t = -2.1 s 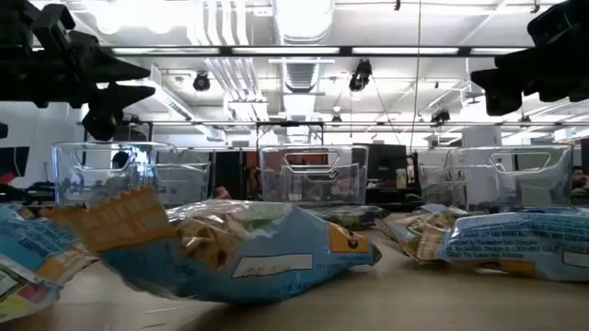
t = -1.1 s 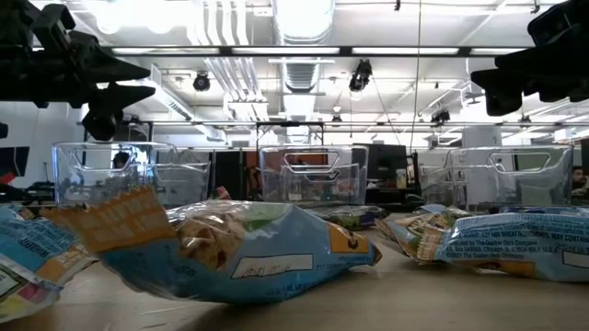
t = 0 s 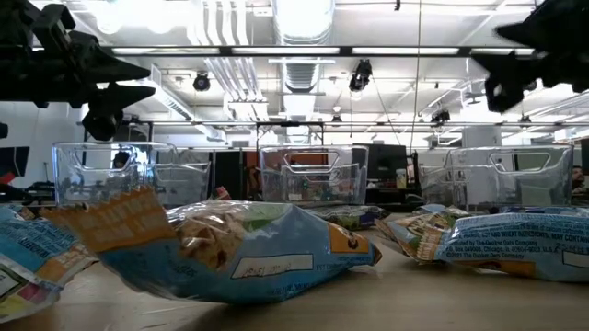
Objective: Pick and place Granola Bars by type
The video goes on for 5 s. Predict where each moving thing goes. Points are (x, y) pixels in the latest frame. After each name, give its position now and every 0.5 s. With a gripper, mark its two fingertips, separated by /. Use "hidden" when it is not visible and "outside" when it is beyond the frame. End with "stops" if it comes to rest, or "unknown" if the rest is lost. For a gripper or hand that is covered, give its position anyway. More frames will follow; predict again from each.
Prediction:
granola bar with red-tipped wrapper: hidden hidden hidden hidden hidden hidden hidden hidden hidden (507, 90) (493, 131)
clear plastic bin: (497, 183) (498, 183) (512, 183) stops
robot's right gripper: (486, 39)/(468, 59) (454, 62)/(452, 84) (482, 89)/(500, 108) (522, 64)/(539, 78) outside outside outside outside outside (490, 102)/(493, 102) (493, 140)/(495, 138)

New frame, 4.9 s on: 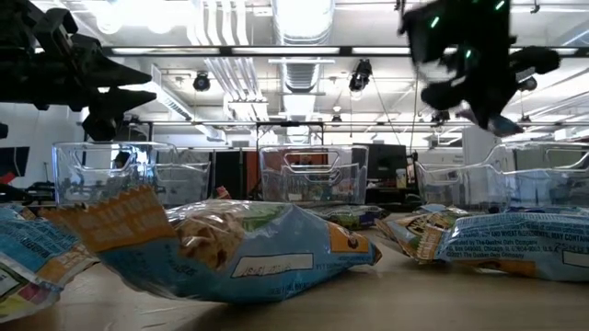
granola bar with red-tipped wrapper: (490, 122) (508, 166) (511, 205) stops
blue-wrapped granola bar: (545, 217) (545, 217) (545, 217) (545, 217) (545, 217) (545, 217) (545, 217) (476, 186) (389, 148) (320, 124) (321, 163)
robot's left gripper: (153, 105)/(149, 92) (153, 106)/(149, 93) (153, 106)/(149, 93) (153, 106)/(149, 93) (153, 106)/(149, 93) (153, 106)/(149, 93) (153, 106)/(149, 93) (153, 106)/(149, 93) (153, 106)/(149, 93) (154, 103)/(150, 90) (155, 95)/(154, 78)
robot's right gripper: (484, 128)/(487, 127) (493, 168)/(500, 163) (457, 150)/(476, 142) (426, 109)/(445, 111) (506, 107)/(518, 122) (548, 182)/(564, 179) (569, 225)/outside (552, 241)/(567, 237) (387, 111)/(387, 111) (317, 132)/(323, 136) (298, 104)/(316, 114)

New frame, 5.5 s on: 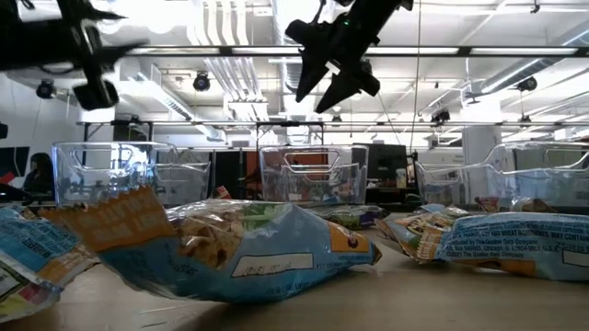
granola bar with purple-marked wrapper: (339, 217) (339, 217) (339, 217) (339, 217) (339, 217) (339, 217) (329, 211) (325, 202) (321, 193) (324, 206) (324, 206)
robot's left gripper: (152, 44)/(148, 26) (175, 76)/(176, 61) (222, 99)/(222, 94) (286, 141)/(293, 138) (320, 180)/(338, 186) (314, 225)/(329, 232) (311, 210)/(314, 212) (308, 91)/(312, 88) (306, 150)/(317, 144) (230, 64)/(235, 47) outside/(1, 89)
robot's right gripper: (298, 102)/(315, 111) (305, 79)/(323, 84) (333, 53)/(351, 54) (353, 57)/(368, 55) (365, 53)/(379, 51) (370, 67)/(383, 64) (372, 66)/(385, 63) (394, 29)/(412, 32) (385, 34)/(402, 36) (384, 39)/(400, 40) (373, 58)/(388, 58)

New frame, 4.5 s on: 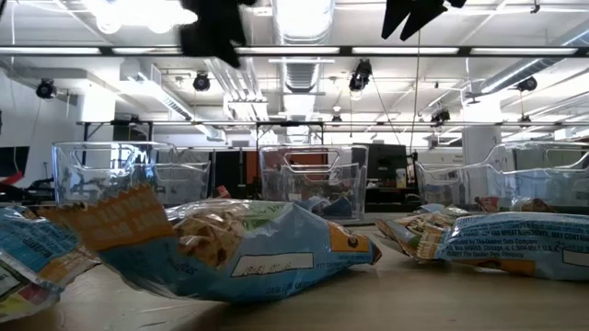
blue-wrapped granola bar: hidden hidden hidden hidden hidden hidden (254, 60) (302, 149) (323, 203) stops
robot's left gripper: (230, 64)/(235, 47) outside/(1, 89) outside outside outside (41, 143)/(49, 138) (264, 78)/(268, 72) (306, 145)/(315, 136) (245, 49)/(249, 30) outside outside
robot's right gripper: (384, 39)/(400, 40) (373, 58)/(388, 58) (365, 76)/(379, 75) (365, 75)/(379, 74) (365, 75)/(379, 74) (366, 71)/(380, 70) (380, 33)/(397, 37) (379, 38)/(396, 41) (380, 40)/(396, 43) (374, 60)/(386, 61) (374, 55)/(384, 57)

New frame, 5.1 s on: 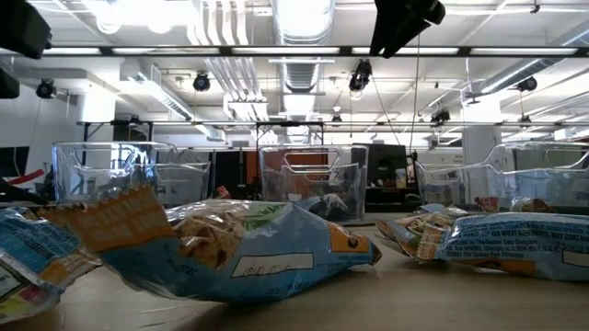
granola bar with red-tipped wrapper: hidden hidden hidden hidden hidden (56, 89) (188, 65) (274, 49) (289, 47) (293, 45) (294, 44)
robot's left gripper: outside outside outside outside outside (49, 86)/(40, 79) (230, 80)/(230, 80) (261, 79)/(262, 80) (274, 73)/(275, 72) (280, 67)/(282, 66) (281, 66)/(283, 65)
robot's right gripper: (372, 55)/(383, 57) (366, 55)/(376, 68) (363, 57)/(374, 70) (367, 62)/(377, 75) (367, 63)/(377, 75) (347, 43)/(364, 67) outside/(321, 33) (289, 11)/(308, 45) (281, 25)/(304, 61) (284, 30)/(300, 56) (290, 40)/(296, 49)

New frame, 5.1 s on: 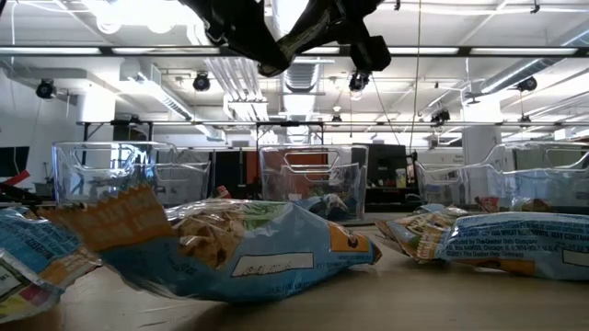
granola bar with red-tipped wrapper: (294, 44) (319, 59) (397, 96) (471, 143) (489, 192) (492, 207) stops
light blue granola bar: (444, 215) (444, 215) (444, 215) (444, 215) (444, 215) (444, 215) (444, 215) (442, 215) (443, 216) (480, 166) (508, 128)
robot's left gripper: (281, 67)/(283, 65) (266, 74)/(272, 74) (212, 100)/(221, 102) (202, 113)/(210, 115) (180, 135)/(186, 133) (138, 170)/(140, 172) (113, 176)/(114, 177) (92, 181)/(93, 182) (90, 183)/(90, 185) (93, 182)/(94, 184) (103, 181)/(105, 182)
robot's right gripper: (290, 40)/(296, 49) (291, 43)/(297, 51) (419, 96)/(424, 95) (488, 142)/(492, 139) (490, 157)/(504, 154) (430, 117)/(448, 120) (429, 151)/(449, 156) (429, 218)/(451, 217) (449, 233)/(463, 232) (433, 125)/(437, 126) (510, 151)/(522, 147)

